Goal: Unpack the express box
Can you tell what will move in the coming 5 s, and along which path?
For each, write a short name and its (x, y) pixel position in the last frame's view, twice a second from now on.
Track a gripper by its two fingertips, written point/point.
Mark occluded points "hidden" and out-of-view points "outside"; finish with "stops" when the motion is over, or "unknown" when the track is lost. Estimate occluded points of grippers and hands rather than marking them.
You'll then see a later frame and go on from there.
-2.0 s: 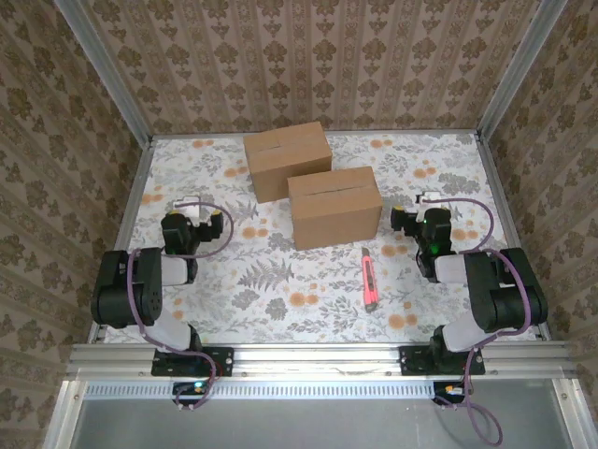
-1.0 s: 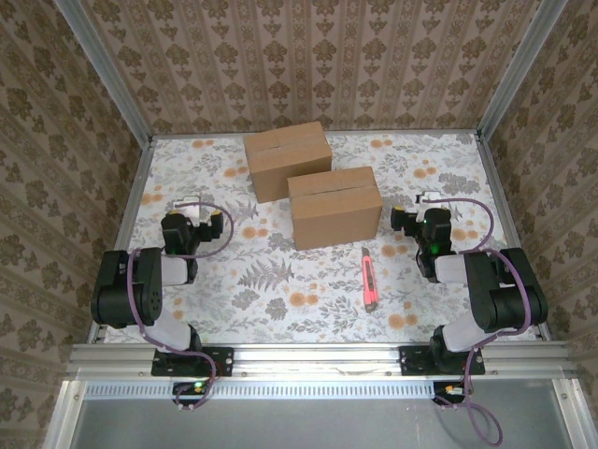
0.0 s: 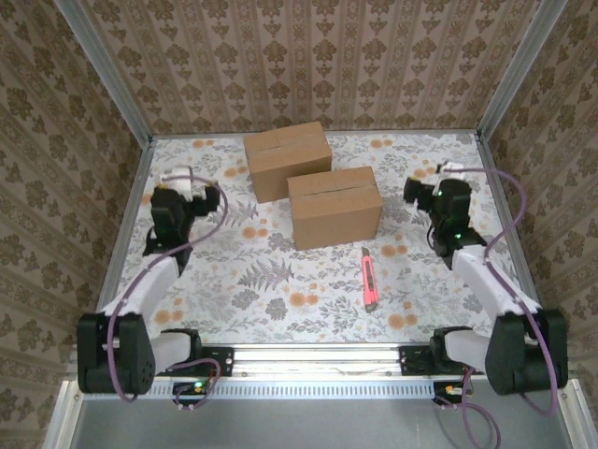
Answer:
taped cardboard box: (335, 208) (335, 208) (335, 208) (335, 208) (333, 208) (326, 212) (318, 216) (313, 220) (308, 223) (303, 227) (301, 234)
robot's left gripper: (175, 185)/(210, 184) (270, 168)/(300, 181) (304, 158)/(328, 173) (311, 169)/(330, 184) (311, 175)/(329, 189) (299, 183)/(319, 197) (284, 179)/(306, 192) (284, 179)/(306, 191) (277, 202)/(299, 213) (272, 222)/(295, 232) (276, 242)/(298, 252)
robot's right gripper: (415, 180)/(451, 186) (408, 207)/(436, 225) (386, 213)/(407, 236) (383, 210)/(402, 234) (376, 207)/(395, 231) (353, 192)/(372, 215) (349, 195)/(368, 218) (342, 201)/(362, 224) (334, 195)/(355, 217) (315, 186)/(336, 205) (293, 186)/(314, 201)

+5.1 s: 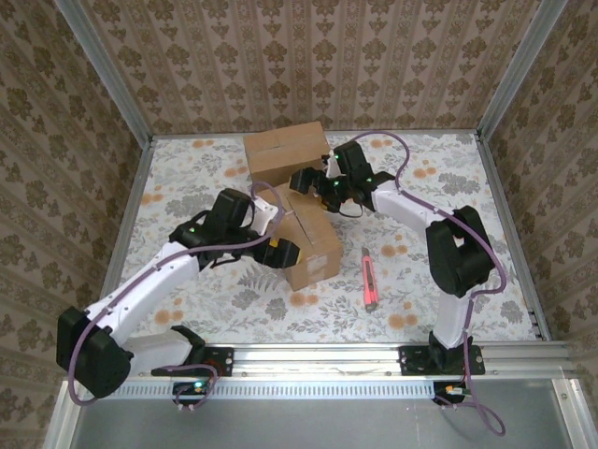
pink utility knife: (369, 279) (369, 279) (369, 279) (369, 279) (369, 279) (369, 279) (369, 279) (369, 279) (367, 257) (352, 237) (339, 231)
robot's left gripper: (277, 245)/(299, 255) (272, 247)/(296, 257) (269, 244)/(295, 254) (261, 250)/(284, 256) (247, 259)/(270, 261) (243, 253)/(267, 254) (241, 250)/(266, 251) (242, 246)/(267, 246) (269, 232)/(292, 236) (320, 221)/(339, 227) (332, 219)/(349, 224)
robot's right gripper: (290, 188)/(311, 201) (288, 198)/(311, 210) (296, 200)/(322, 211) (334, 209)/(367, 216) (373, 280)/(403, 284) (364, 289)/(388, 291) (363, 294)/(380, 295) (366, 294)/(376, 294) (365, 275)/(376, 275) (352, 258)/(362, 256) (339, 252)/(347, 250)

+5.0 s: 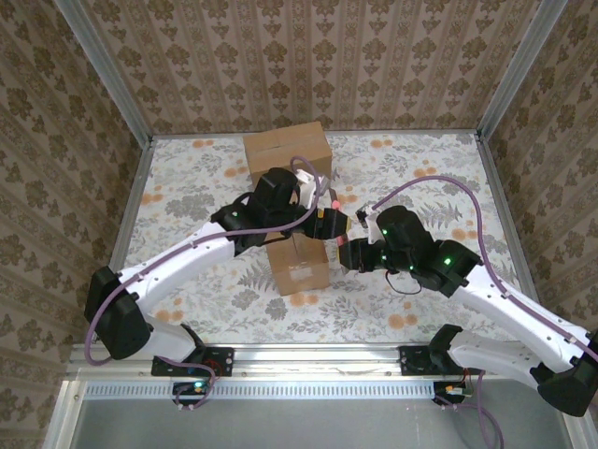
pink utility knife: (339, 231) (340, 228) (340, 224) (347, 209) (349, 197) stops
robot's left gripper: (332, 219)/(349, 224) (342, 215)/(348, 216) (347, 214)/(349, 215) (356, 196)/(357, 197) (354, 182)/(355, 182) (357, 179)/(357, 179) (361, 185)/(362, 185) (363, 186)/(363, 186) (363, 187)/(364, 188) (363, 189)/(364, 190) (301, 178)/(316, 183)
robot's right gripper: (339, 252)/(347, 250) (337, 250)/(345, 248) (334, 249)/(350, 245) (333, 240)/(349, 235) (339, 225)/(345, 219) (342, 220)/(345, 217) (343, 221)/(347, 218) (346, 217)/(349, 215) (349, 214)/(351, 213) (353, 212)/(355, 212) (358, 210)/(360, 210)

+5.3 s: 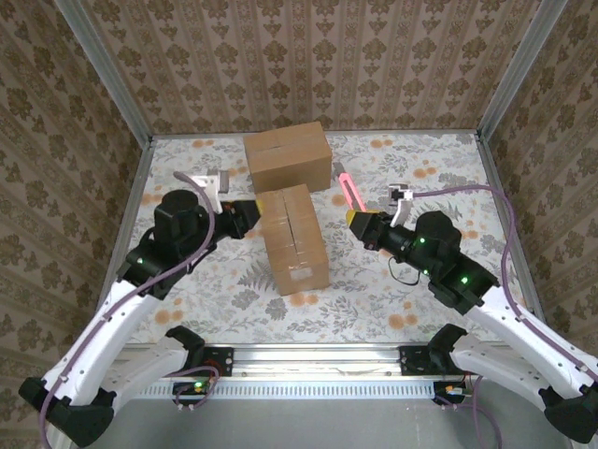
taped cardboard box: (293, 239) (293, 239) (300, 239) (305, 237) stops
pink utility knife: (353, 198) (347, 204) (336, 205) (326, 204) (320, 204) (310, 201) (302, 202) (296, 203) stops
robot's left gripper: (254, 203)/(262, 203) (261, 262)/(261, 261) (278, 269)/(279, 269) (290, 266)/(290, 266) (296, 269)/(296, 269) (260, 247)/(263, 247) (263, 222)/(274, 217) (256, 216)/(272, 208) (254, 220)/(275, 209) (257, 215)/(277, 205) (258, 227)/(277, 216)
robot's right gripper: (348, 213)/(352, 213) (344, 217)/(349, 217) (334, 219)/(340, 218) (328, 218)/(333, 216) (326, 218)/(331, 216) (314, 214)/(319, 211) (300, 214)/(305, 210) stops

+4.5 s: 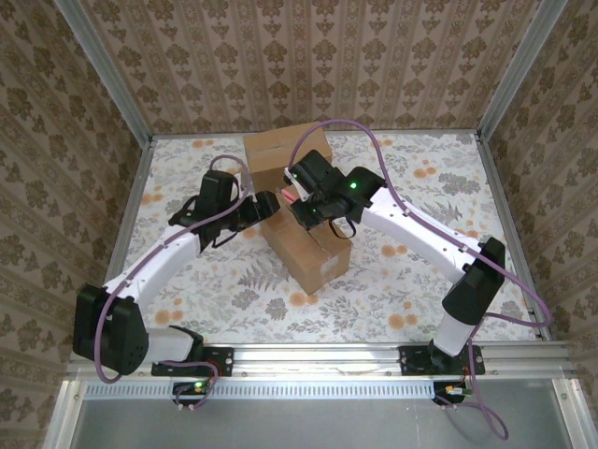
robot's left gripper: (257, 215)/(277, 205) (258, 227)/(277, 216) (263, 228)/(278, 217) stops
robot's right gripper: (300, 213)/(306, 210) (300, 214)/(306, 211) (301, 218)/(306, 215) (303, 221)/(308, 218) (300, 220)/(305, 217) (299, 221)/(304, 218) (299, 222)/(305, 218) (300, 226)/(305, 223) (306, 231)/(311, 227) (309, 234)/(314, 231) (316, 241)/(321, 237)

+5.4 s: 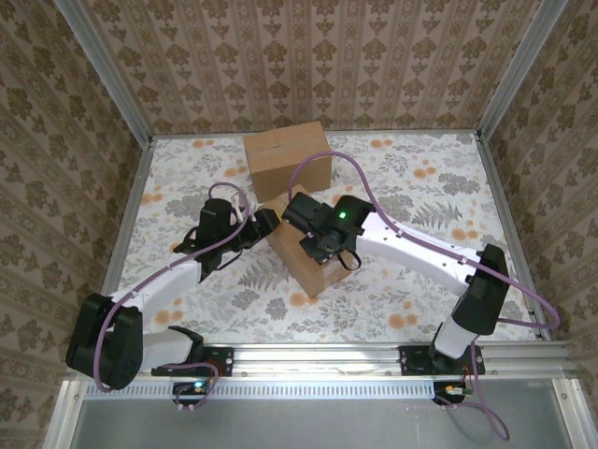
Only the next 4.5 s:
robot's left gripper: (265, 230)/(279, 219) (266, 230)/(280, 220) (267, 231)/(280, 220) (267, 231)/(280, 221) (267, 231)/(280, 221) (266, 231)/(281, 220) (256, 207)/(274, 200) (244, 201)/(256, 197) (252, 201)/(262, 197) (247, 222)/(258, 218)
robot's right gripper: (320, 246)/(325, 243) (328, 256)/(333, 252) (340, 270)/(346, 267) (350, 282)/(355, 279) (363, 298)/(369, 294) (387, 308)/(393, 305) (392, 288)/(399, 286) (371, 270)/(377, 269) (362, 262)/(368, 262) (360, 240)/(366, 241)

